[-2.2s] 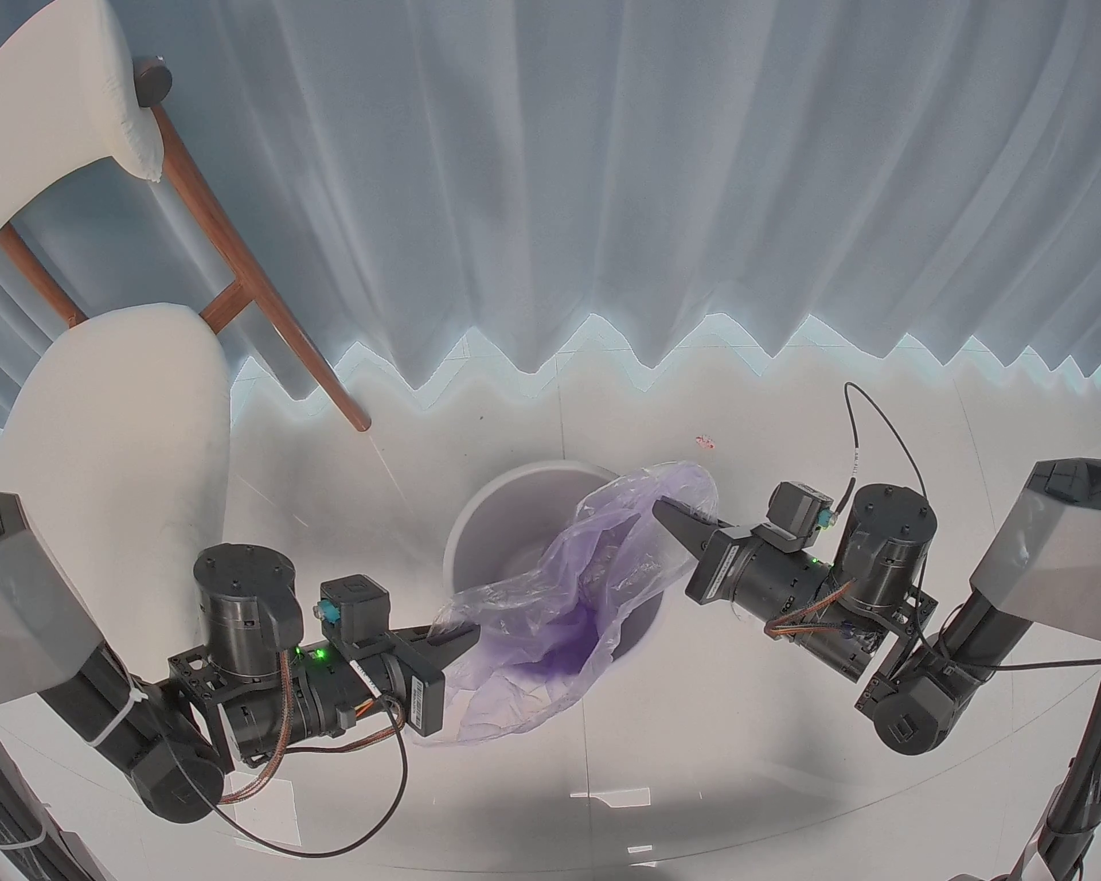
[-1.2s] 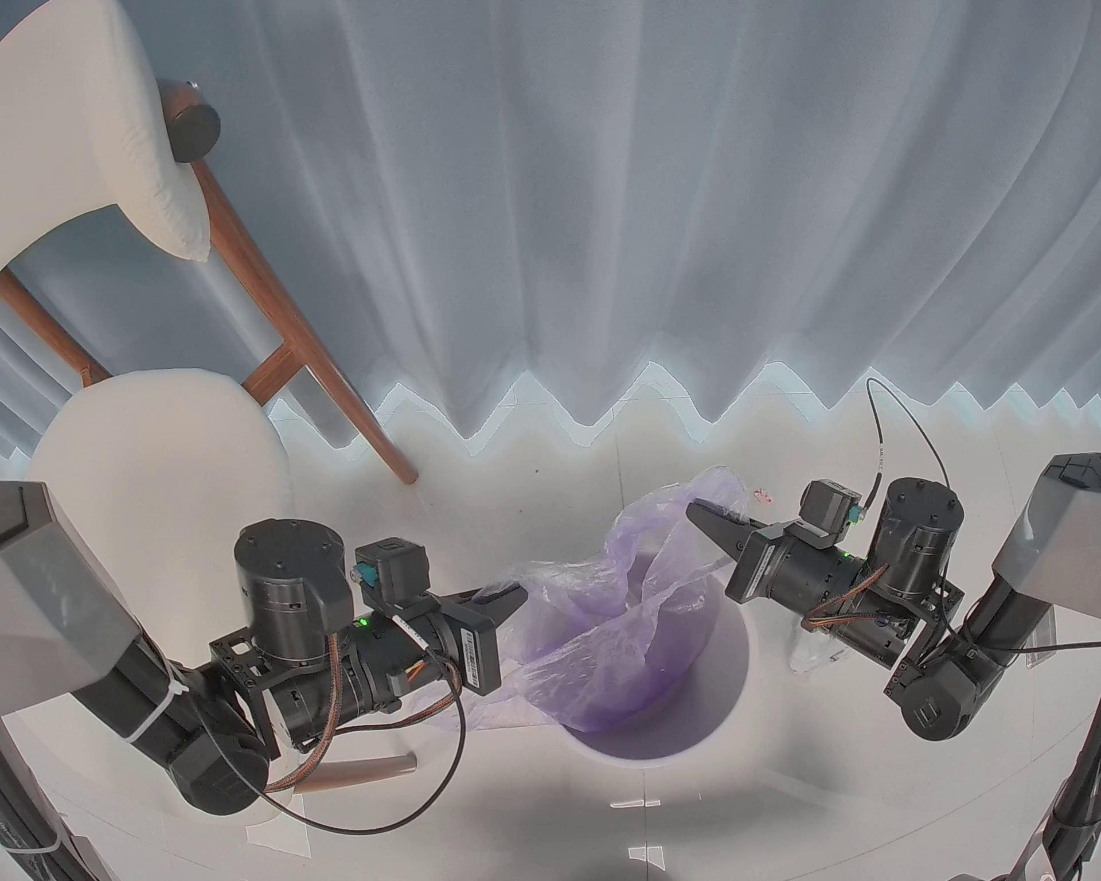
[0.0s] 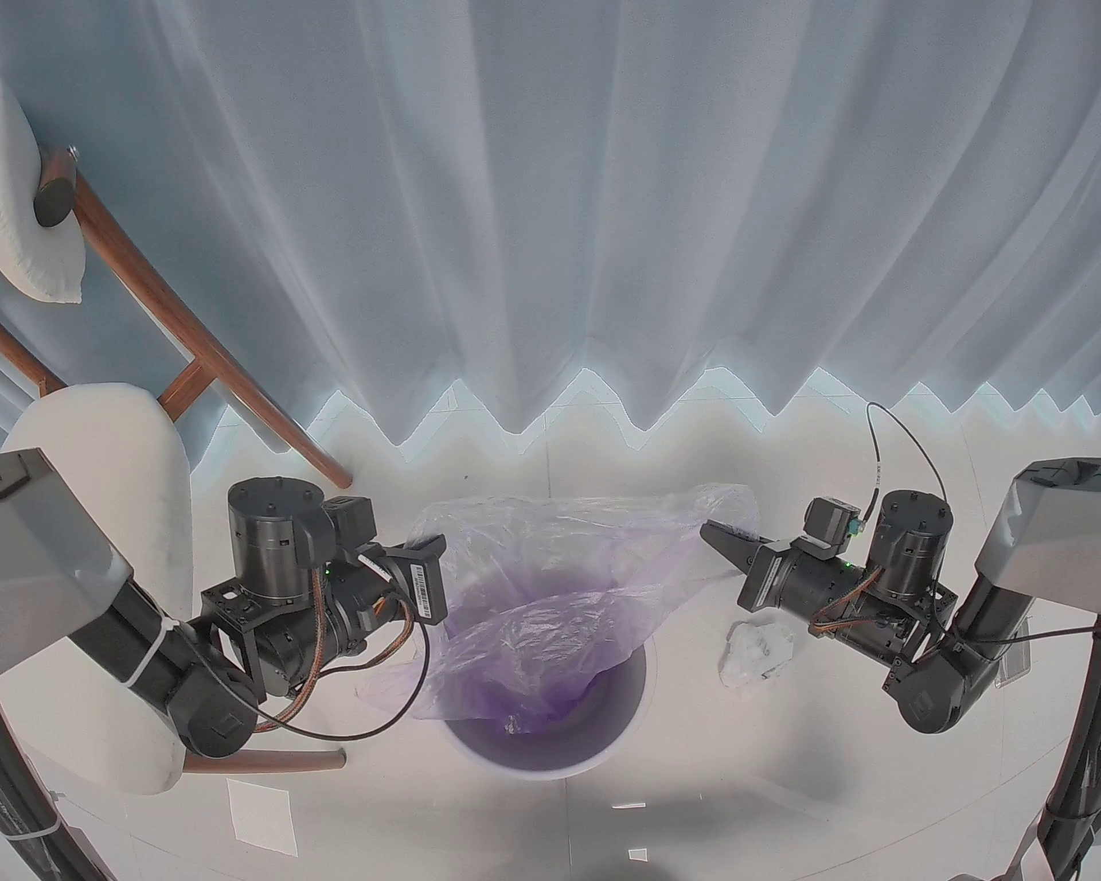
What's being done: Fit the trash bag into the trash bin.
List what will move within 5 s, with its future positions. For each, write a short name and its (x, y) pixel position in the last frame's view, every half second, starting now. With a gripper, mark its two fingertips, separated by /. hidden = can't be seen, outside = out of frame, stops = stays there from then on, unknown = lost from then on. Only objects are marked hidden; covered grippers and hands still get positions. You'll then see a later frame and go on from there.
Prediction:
purple trash bag: (550, 604) (547, 609) (552, 611) (554, 616) (555, 626) (557, 625) (556, 614) (550, 614) (550, 614) (550, 614) (552, 597)
robot's left gripper: (436, 542)/(441, 543) (421, 543)/(425, 543) (403, 542)/(407, 542) (401, 566)/(405, 566) (404, 576)/(408, 576) (395, 590)/(419, 590) (343, 529)/(419, 530) (343, 556)/(422, 551) (391, 601)/(472, 596) (435, 619)/(442, 619) (443, 613)/(447, 613)
robot's right gripper: (703, 537)/(707, 536) (703, 525)/(706, 525) (702, 517)/(705, 517) (702, 529)/(705, 529) (704, 544)/(707, 544) (715, 567)/(720, 567) (701, 565)/(749, 567) (722, 539)/(759, 546) (724, 529)/(757, 538) (727, 523)/(760, 535) (723, 553)/(763, 576)

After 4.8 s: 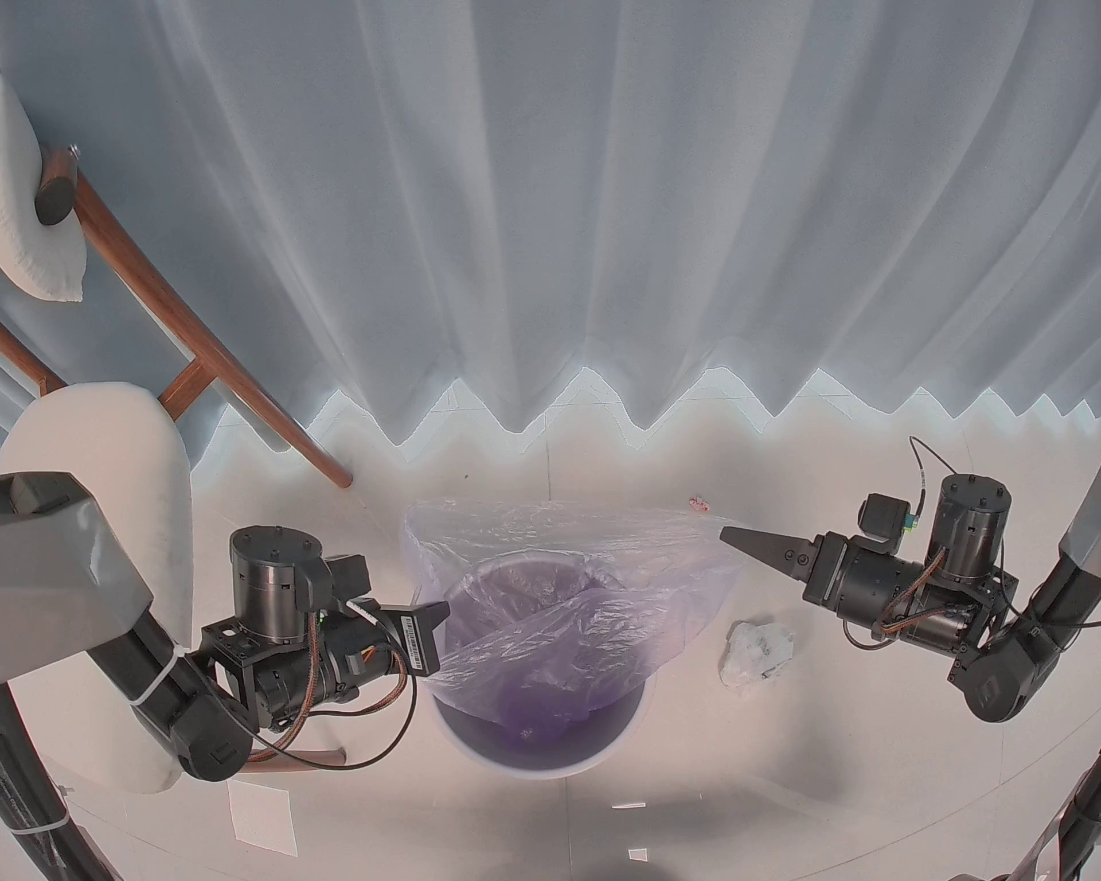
purple trash bag: (550, 614) (554, 571) (557, 539) (563, 540) (563, 547) (561, 547) (571, 544) (566, 561) (561, 599) (559, 608) (557, 618)
robot's left gripper: (442, 609)/(446, 609) (438, 618)/(442, 618) (444, 612)/(448, 613) (478, 651)/(482, 652) (481, 668)/(485, 669) (479, 667)/(483, 669) (424, 629)/(428, 631) (386, 650)/(390, 652) (374, 679)/(378, 681) (376, 689)/(380, 690) (376, 663)/(380, 665)
robot's right gripper: (725, 543)/(761, 561) (729, 524)/(765, 557) (686, 527)/(736, 581) (647, 521)/(711, 570) (619, 501)/(688, 550) (631, 527)/(654, 541) (690, 596)/(694, 598) (702, 666)/(706, 667) (675, 706)/(679, 707) (663, 712)/(667, 713) (667, 703)/(671, 703)

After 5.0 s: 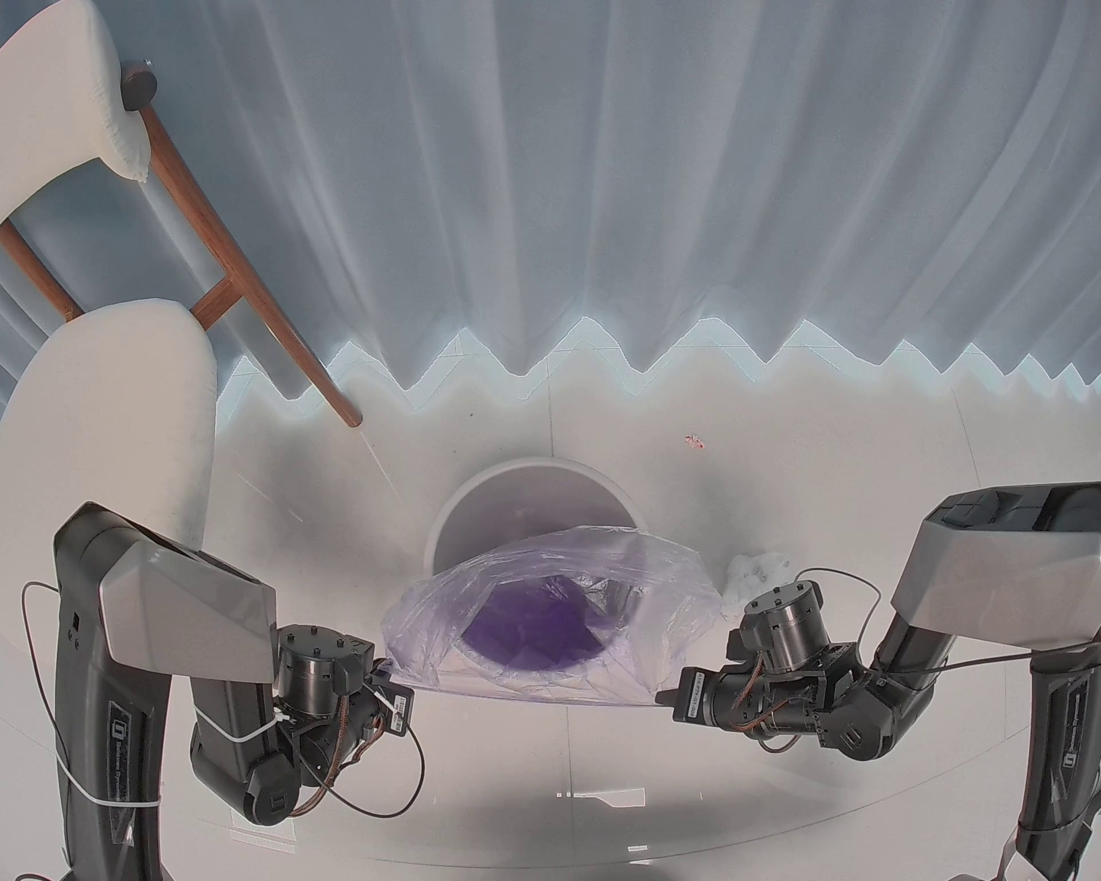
purple trash bag: (557, 618) (557, 610) (556, 608) (555, 607) (553, 607) (552, 607) (551, 607) (549, 607) (550, 613) (558, 628) (570, 648)
robot's left gripper: (376, 663)/(380, 665) (375, 649)/(379, 650) (328, 631)/(404, 652) (335, 622)/(423, 654) (343, 592)/(431, 650) (329, 600)/(406, 677) (342, 592)/(416, 661) (360, 571)/(432, 628) (395, 598)/(398, 601) (372, 610)/(376, 613) (386, 594)/(390, 597)
robot's right gripper: (667, 703)/(671, 703) (677, 679)/(681, 680) (658, 694)/(717, 701) (651, 711)/(714, 710) (651, 693)/(718, 682) (664, 632)/(742, 596) (692, 600)/(765, 578) (677, 579)/(749, 563) (707, 566)/(711, 565) stops

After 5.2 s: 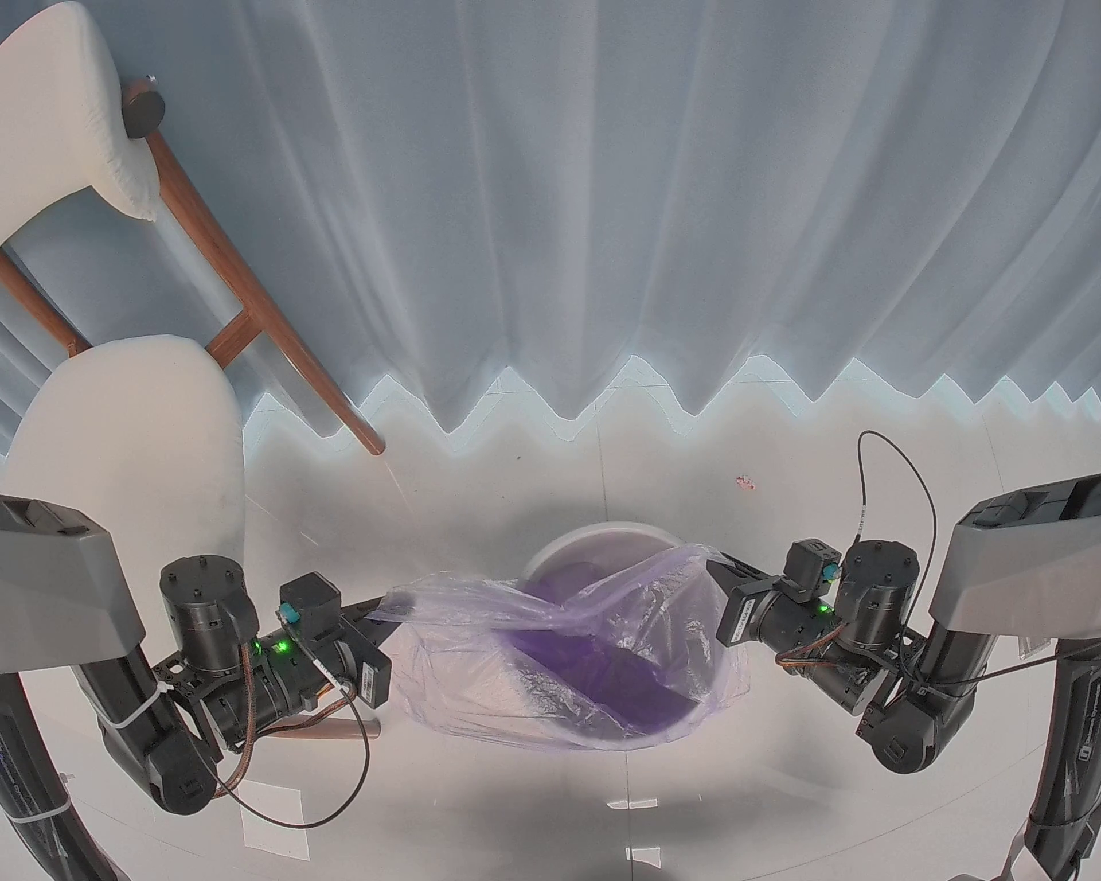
purple trash bag: (575, 656) (576, 661) (548, 653) (531, 648) (530, 653) (531, 655) (538, 665) (555, 680) (564, 678) (571, 660) (573, 646)
robot's left gripper: (401, 597)/(405, 599) (408, 603)/(412, 606) (407, 593)/(410, 596) (381, 573)/(385, 575) (383, 577)/(387, 579) (387, 575)/(391, 577) (380, 580)/(384, 583) (394, 586)/(398, 588) (425, 609)/(429, 611) (433, 583)/(437, 584) (420, 587)/(424, 588)
robot's right gripper: (710, 567)/(714, 566) (712, 563)/(716, 563) (712, 563)/(716, 563) (712, 564)/(716, 563) (711, 566)/(715, 566) (711, 567)/(715, 566) (711, 571)/(715, 570) (711, 581)/(715, 580) (717, 574)/(720, 574) (722, 534)/(725, 535) (728, 529)/(730, 530)

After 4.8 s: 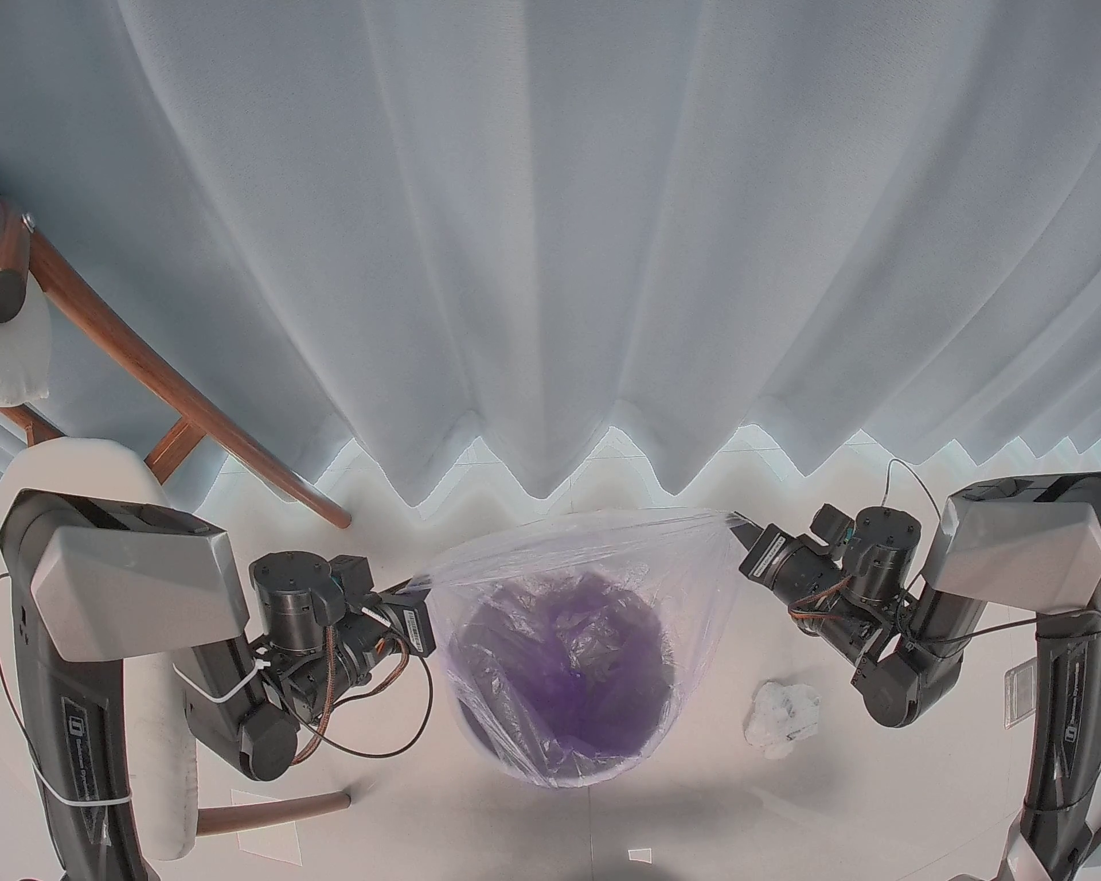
robot's left gripper: (423, 582)/(427, 582) (422, 593)/(426, 593) (427, 604)/(431, 604) (435, 606)/(438, 606) (449, 604)/(452, 603) (449, 603)/(452, 602) (453, 613)/(456, 612) (454, 606)/(457, 605) (448, 597)/(469, 590) (412, 589)/(474, 578) (422, 556)/(490, 553)
robot's right gripper: (728, 524)/(731, 526) (724, 542)/(727, 543) (716, 567)/(718, 569) (712, 585)/(714, 586) (713, 562)/(715, 564) (711, 566)/(713, 569) (712, 580)/(714, 582) (702, 565)/(727, 595) (696, 575)/(729, 614) (696, 582)/(729, 621) (696, 586)/(729, 626)

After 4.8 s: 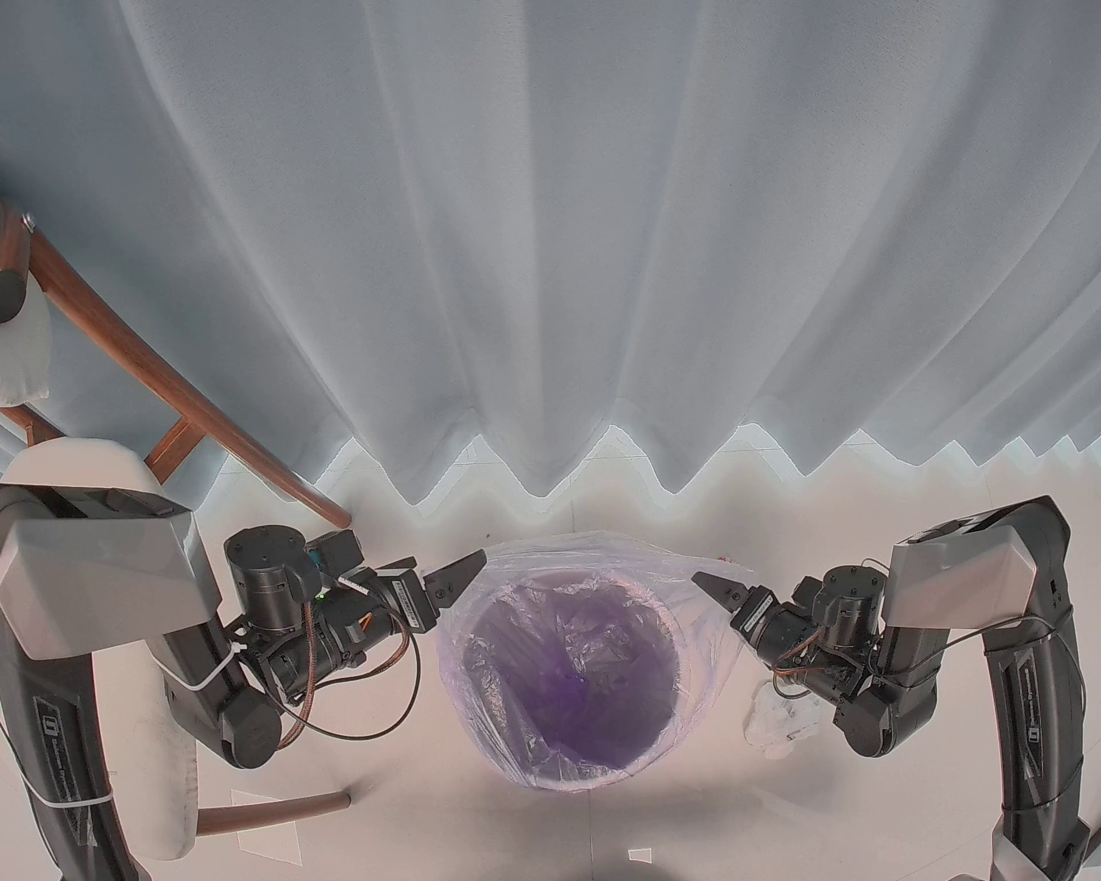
purple trash bag: (580, 656) (578, 623) (575, 539) (575, 473) (575, 471) (575, 470) (575, 470) (575, 470) (572, 470) (564, 474) (563, 477)
robot's left gripper: (413, 562)/(479, 558) (422, 559)/(491, 558) (400, 534)/(476, 544) (427, 546)/(502, 546) (468, 465)/(481, 398) (464, 481)/(518, 445) (413, 453)/(499, 456) (424, 464)/(507, 471) (441, 479)/(462, 481) (421, 517)/(425, 517) (417, 522)/(421, 523)
robot's right gripper: (695, 585)/(729, 624) (697, 590)/(730, 629) (724, 555)/(755, 599) (752, 515)/(775, 566) (751, 518)/(770, 572) (749, 526)/(767, 580) stops

